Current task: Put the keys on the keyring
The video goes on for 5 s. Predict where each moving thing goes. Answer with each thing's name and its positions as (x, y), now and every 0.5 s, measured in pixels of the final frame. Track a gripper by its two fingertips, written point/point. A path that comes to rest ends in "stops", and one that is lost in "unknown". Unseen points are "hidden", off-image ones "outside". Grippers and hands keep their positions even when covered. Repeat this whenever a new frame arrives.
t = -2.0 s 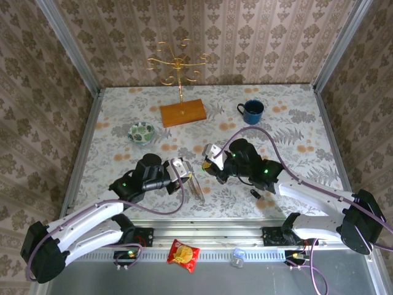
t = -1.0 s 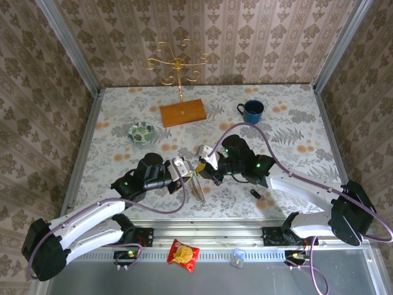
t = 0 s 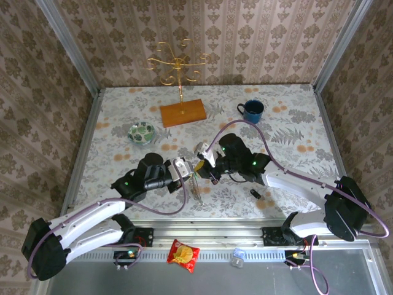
robot's right gripper: (195, 170)/(196, 170) (197, 170)/(197, 170) (198, 170)/(198, 169) (202, 170)/(205, 163) (201, 168)/(204, 164) (201, 169)/(203, 167) (200, 171)/(202, 168) (201, 170)/(201, 170) (200, 170)/(200, 170) (206, 175)/(208, 168) (200, 173)/(201, 169)

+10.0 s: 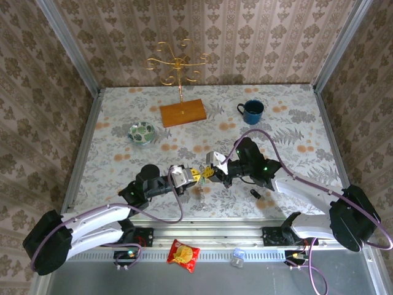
robot's right gripper: (203, 175)/(203, 175) (200, 174)/(200, 174) (208, 179)/(209, 171) (206, 179)/(207, 171) (203, 177)/(203, 176) (203, 176)/(203, 176) (201, 180)/(201, 174) (207, 180)/(208, 169) (204, 184)/(205, 174) (203, 180)/(203, 180) (205, 174)/(205, 174)

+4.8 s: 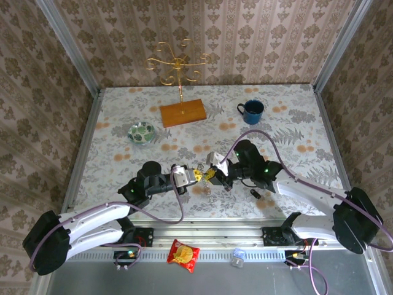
large metal keyring plate: (205, 184) (203, 182) (203, 180) (204, 178) (177, 180) (165, 182) (182, 181) (194, 188) (200, 192) stops
key with green tag: (205, 178) (204, 176) (205, 173) (206, 169) (177, 172) (173, 173) (204, 173) (215, 179) (227, 188) (230, 191) (230, 191)
robot's left gripper: (201, 175)/(201, 175) (201, 175)/(201, 175) (197, 167)/(201, 179) (163, 145)/(177, 155) (128, 144)/(144, 145) (119, 147)/(136, 146) (123, 147)/(139, 146) (125, 146)/(141, 146) (127, 146)/(144, 147) (136, 145)/(152, 148) (143, 143)/(158, 146)
robot's right gripper: (205, 178)/(205, 178) (205, 175)/(205, 175) (208, 174)/(208, 174) (206, 168)/(206, 168) (174, 173)/(174, 172) (173, 171)/(173, 171) (205, 172)/(206, 172) (215, 178)/(216, 178) (225, 185)/(225, 183) (226, 179)/(229, 172) (224, 165)/(232, 166)

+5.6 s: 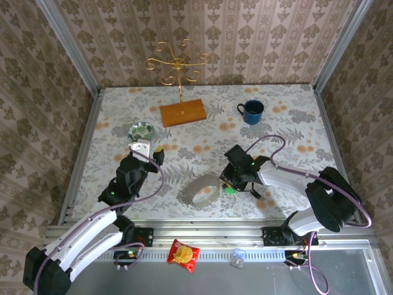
large metal keyring plate: (202, 191) (204, 188) (207, 184) (214, 171) (207, 171) (204, 176) (201, 184) (200, 188) (200, 186) stops
key with green tag: (229, 190) (225, 185) (220, 181) (218, 168) (207, 158) (205, 168) (203, 174) (201, 178) stops
robot's left gripper: (145, 144)/(159, 147) (146, 144)/(160, 147) (146, 144)/(160, 147) (148, 144)/(161, 148) (158, 145)/(168, 150) (175, 154)/(180, 161) (192, 168)/(193, 175) (196, 176)/(196, 181) stops
robot's right gripper: (223, 180)/(227, 183) (220, 181)/(223, 183) (222, 181)/(222, 181) (218, 159)/(219, 159) (213, 151)/(213, 151) (205, 170)/(206, 170) (203, 176)/(203, 176) (200, 180)/(200, 179) (199, 180)/(199, 179) (205, 180)/(206, 171) (202, 177)/(202, 171)

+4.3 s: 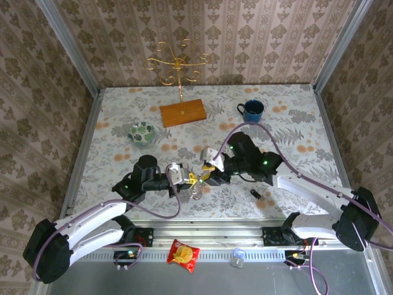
robot's left gripper: (197, 180)/(197, 180) (197, 178)/(198, 179) (198, 178)/(198, 178) (196, 172)/(198, 177) (198, 177)/(198, 177) (198, 177)/(198, 177) (198, 177)/(198, 177) (195, 173)/(196, 178) (195, 172)/(197, 179) (196, 177)/(196, 178) (197, 176)/(197, 177)
robot's right gripper: (202, 179)/(203, 169) (203, 178)/(204, 171) (201, 178)/(201, 177) (201, 176)/(201, 176) (201, 179)/(201, 173) (203, 177)/(204, 171) (200, 178)/(201, 174) (199, 175)/(199, 174) (200, 176)/(200, 175) (199, 179)/(199, 176) (201, 176)/(201, 169)

